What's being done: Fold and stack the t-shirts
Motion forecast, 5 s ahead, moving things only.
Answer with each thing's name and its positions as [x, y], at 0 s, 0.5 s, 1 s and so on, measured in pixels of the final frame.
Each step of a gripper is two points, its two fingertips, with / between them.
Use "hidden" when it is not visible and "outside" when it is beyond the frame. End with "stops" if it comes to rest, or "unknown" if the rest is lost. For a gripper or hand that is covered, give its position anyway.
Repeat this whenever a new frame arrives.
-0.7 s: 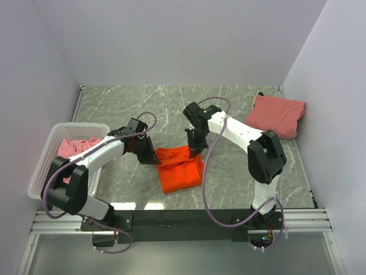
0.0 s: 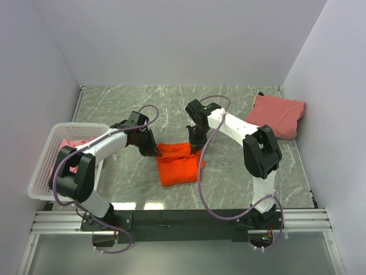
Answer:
orange t-shirt: [180, 163] [180, 159] [179, 156] [179, 155] [178, 153] [178, 153] [178, 153] [180, 153] stops
robot's left gripper: [161, 155]/[161, 155] [161, 152]/[161, 152] [161, 148]/[161, 148] [162, 143]/[162, 143] [162, 142]/[162, 142] [157, 143]/[166, 137] [157, 137]/[171, 129] [173, 162]/[188, 155] [177, 163]/[191, 157] [168, 154]/[183, 146] [164, 160]/[178, 151]
robot's right gripper: [192, 154]/[192, 154] [191, 151]/[191, 151] [191, 148]/[191, 148] [189, 133]/[197, 134] [181, 143]/[187, 144] [178, 147]/[184, 147] [181, 141]/[187, 142] [183, 139]/[192, 141] [196, 148]/[207, 151] [201, 154]/[211, 159] [196, 150]/[205, 155]

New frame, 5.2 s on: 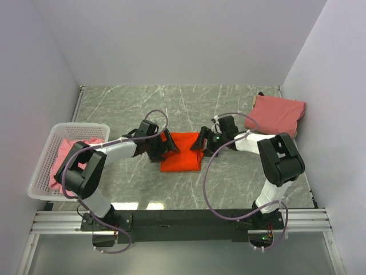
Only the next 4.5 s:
orange t-shirt: [181, 152] [179, 151] [199, 137] [236, 107] [269, 102] [275, 116] [277, 115] [279, 117] stops
robot's left gripper: [165, 159]/[179, 151] [165, 158]/[179, 150] [154, 153]/[168, 144] [147, 173]/[161, 163] [146, 175]/[160, 165] [144, 176]/[159, 167] [144, 175]/[159, 165] [145, 160]/[160, 151] [134, 151]/[151, 142] [130, 151]/[146, 142]
robot's right gripper: [191, 149]/[200, 154] [184, 155]/[185, 155] [202, 141]/[203, 141] [237, 100]/[238, 100] [276, 101]/[278, 101] [283, 111]/[284, 112] [280, 108]/[296, 114] [288, 101]/[307, 111] [229, 128]/[246, 132] [203, 155]/[220, 157]

